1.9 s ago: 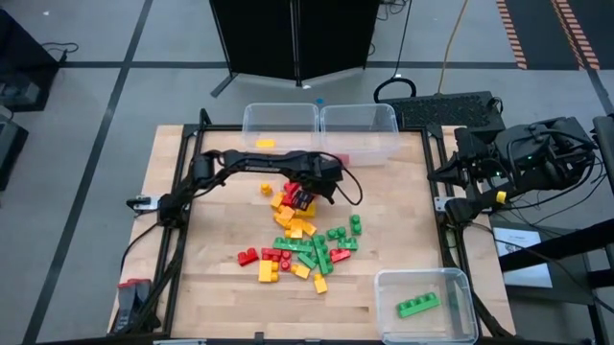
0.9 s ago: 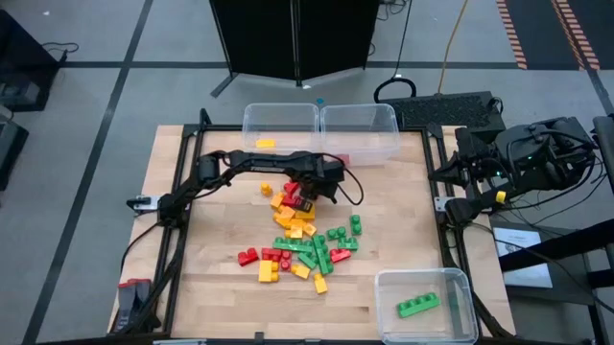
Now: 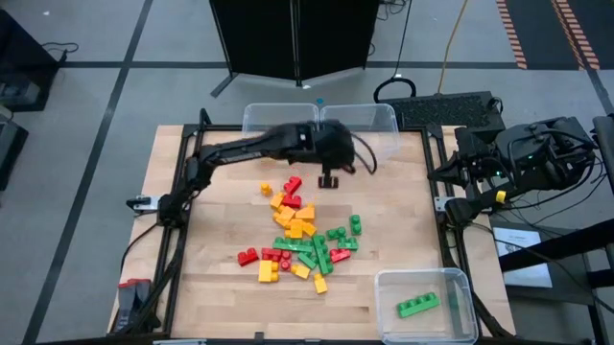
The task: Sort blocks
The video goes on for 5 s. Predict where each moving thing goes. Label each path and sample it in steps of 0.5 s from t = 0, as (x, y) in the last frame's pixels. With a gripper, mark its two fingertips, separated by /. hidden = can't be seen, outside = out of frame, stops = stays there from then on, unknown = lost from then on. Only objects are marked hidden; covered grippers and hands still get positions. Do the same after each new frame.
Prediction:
robot's left gripper: (344, 154)/(344, 156) (351, 103)/(352, 106) (346, 117)/(349, 127) (351, 152)/(350, 166) (368, 206)/(359, 216) (364, 208)/(364, 220) (358, 205)/(365, 214) (354, 217)/(362, 225) (346, 219)/(354, 227) (347, 218)/(350, 222) (361, 207)/(364, 211)

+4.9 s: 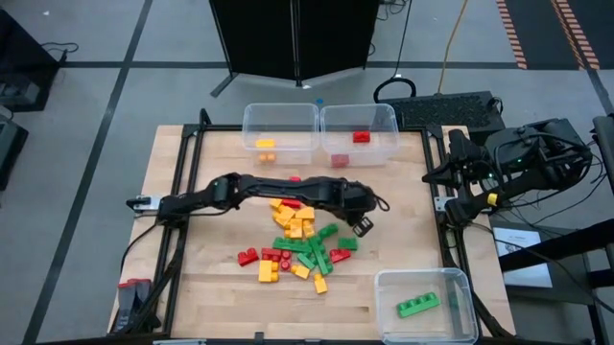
green block: hidden (392, 230) (406, 297) (402, 296) (395, 297) (390, 298) stops
red block: (340, 255) (340, 255) hidden (340, 255) hidden (340, 255) (340, 255) (340, 255) (338, 255) (331, 253) (327, 251)
robot's left gripper: (356, 211)/(359, 215) (398, 228)/(400, 235) (417, 291)/(416, 299) (411, 292)/(409, 301) (411, 284)/(408, 304) (368, 214)/(369, 234) (353, 233)/(351, 249) (362, 233)/(360, 249) (357, 237)/(354, 252) (350, 235)/(348, 249) (350, 239)/(349, 245)

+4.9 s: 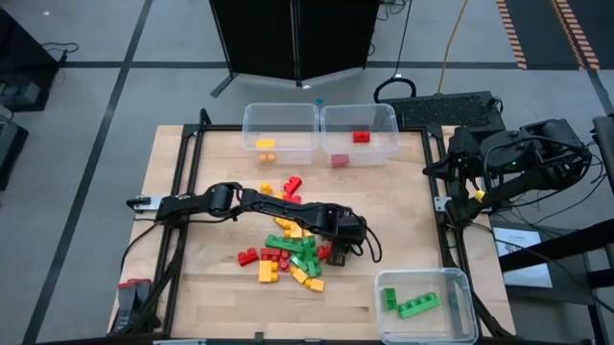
green block: hidden hidden (390, 236) (409, 273) (406, 288) (397, 289) (403, 291) (409, 293) stops
robot's left gripper: (349, 239)/(348, 246) (362, 233)/(362, 235) (392, 232)/(391, 235) (416, 274)/(416, 278) (410, 290)/(409, 294) (411, 284)/(407, 300) (356, 204)/(361, 220) (334, 220)/(337, 234) (328, 224)/(332, 237) (330, 227)/(331, 232) (367, 211)/(369, 216)

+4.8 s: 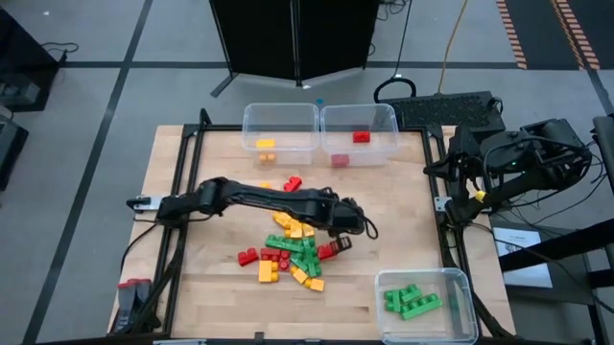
green block: hidden (396, 237) (409, 286) (399, 292) (392, 296) (389, 297) stops
red block: (327, 251) (327, 251) hidden hidden (327, 251) (327, 251) (327, 251) (326, 253) hidden (361, 129) (355, 102)
robot's left gripper: (341, 218)/(343, 222) (402, 234)/(403, 241) (417, 285)/(416, 291) (411, 290)/(410, 300) (416, 276)/(413, 300) (350, 214)/(356, 234) (334, 235)/(337, 252) (328, 246)/(330, 260) (332, 245)/(333, 248) (352, 147)/(354, 149) (350, 93)/(352, 95)

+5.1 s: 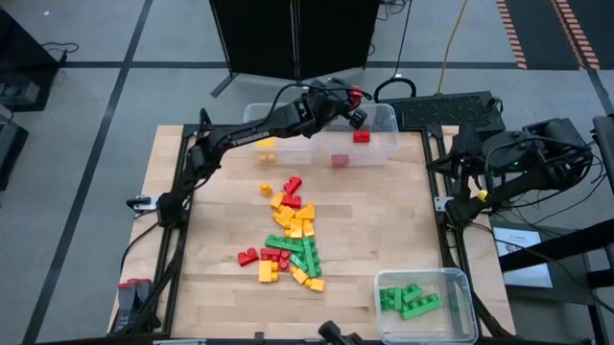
red block: (354, 95) (348, 144) (346, 146) (357, 156) stops
red block: (292, 185) (292, 185) (292, 185) (292, 185) (292, 185) hidden hidden hidden hidden (418, 201) (418, 201)
robot's left gripper: (352, 93)/(354, 94) (352, 111)/(353, 113) (347, 109)/(349, 111) (293, 160)/(297, 166) (284, 177)/(297, 190) (285, 184)/(298, 196) (291, 190)/(297, 195) (303, 189)/(305, 191) (320, 183)/(322, 185) (318, 178)/(321, 182) (318, 179)/(321, 182)
robot's right gripper: (427, 168)/(427, 168) (432, 166)/(432, 166) (435, 165)/(435, 165) (434, 164)/(434, 164) (433, 164)/(433, 164) (433, 164)/(433, 164) (433, 164)/(433, 163) (433, 161)/(433, 161) (435, 160)/(435, 160) (424, 175)/(424, 175) (428, 190)/(428, 190)

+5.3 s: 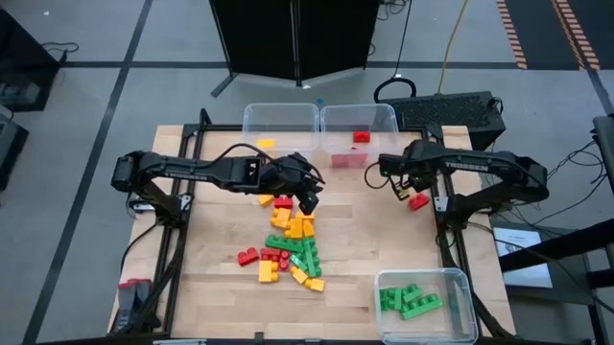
red block: (418, 201) (418, 201) (418, 201) (406, 201) (398, 201) (392, 204) (379, 209) (367, 214) stops
robot's left gripper: (318, 184)/(321, 188) (314, 195)/(317, 200) (313, 198)/(316, 202) (313, 199)/(315, 204) (313, 199)/(315, 204) (313, 199)/(315, 203) (313, 199)/(315, 204) (311, 198)/(314, 202) stops
robot's right gripper: (425, 186)/(425, 186) (426, 198)/(426, 198) (423, 200)/(423, 200) (403, 195)/(403, 195) (396, 180)/(396, 180) (408, 194)/(408, 194) (367, 203)/(367, 203) (351, 179)/(351, 179) (389, 197)/(389, 197) (382, 207)/(382, 207) (351, 212)/(351, 212)

